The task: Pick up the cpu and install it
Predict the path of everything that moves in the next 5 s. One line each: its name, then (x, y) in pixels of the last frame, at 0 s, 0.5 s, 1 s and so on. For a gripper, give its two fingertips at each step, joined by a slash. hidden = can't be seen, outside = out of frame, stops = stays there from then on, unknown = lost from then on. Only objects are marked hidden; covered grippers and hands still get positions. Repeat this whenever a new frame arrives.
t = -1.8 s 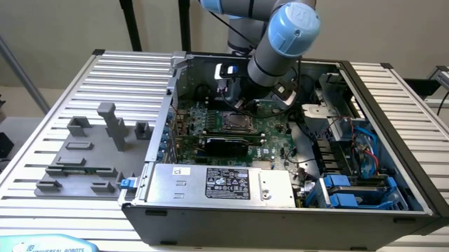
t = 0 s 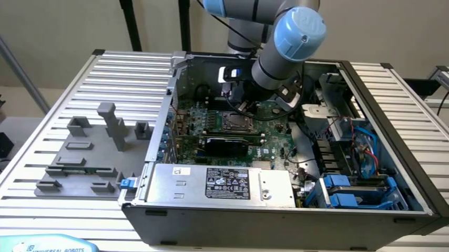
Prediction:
gripper: (240, 111)/(240, 111) (240, 110)/(241, 110) (240, 109)/(241, 109) (240, 109)/(240, 109) (238, 109)/(238, 109) (236, 110)/(237, 110) (235, 110)/(235, 110) (234, 111)/(234, 111) (233, 112)/(234, 112) (234, 115)/(234, 115) (234, 119)/(234, 118)

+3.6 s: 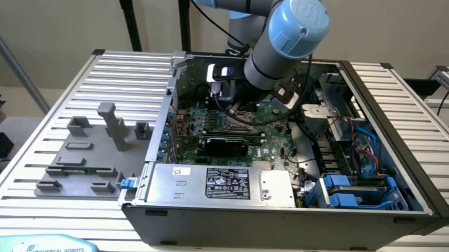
gripper: (233, 111)/(234, 111) (234, 113)/(234, 113) (234, 116)/(234, 116) (234, 119)/(234, 119) (231, 120)/(231, 119) (227, 121)/(227, 120) (226, 121)/(226, 120) (225, 122)/(225, 122) (223, 124)/(223, 124) stops

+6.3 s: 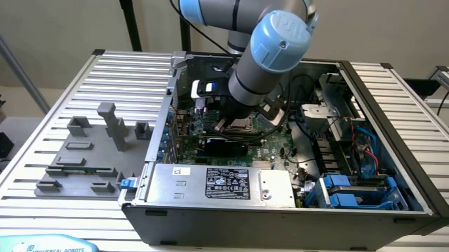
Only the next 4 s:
gripper: (220, 129)/(220, 129) (220, 130)/(220, 129) (219, 129)/(219, 129) (219, 129)/(219, 129) (219, 129)/(219, 129) (219, 127)/(219, 127) (219, 121)/(220, 121) stops

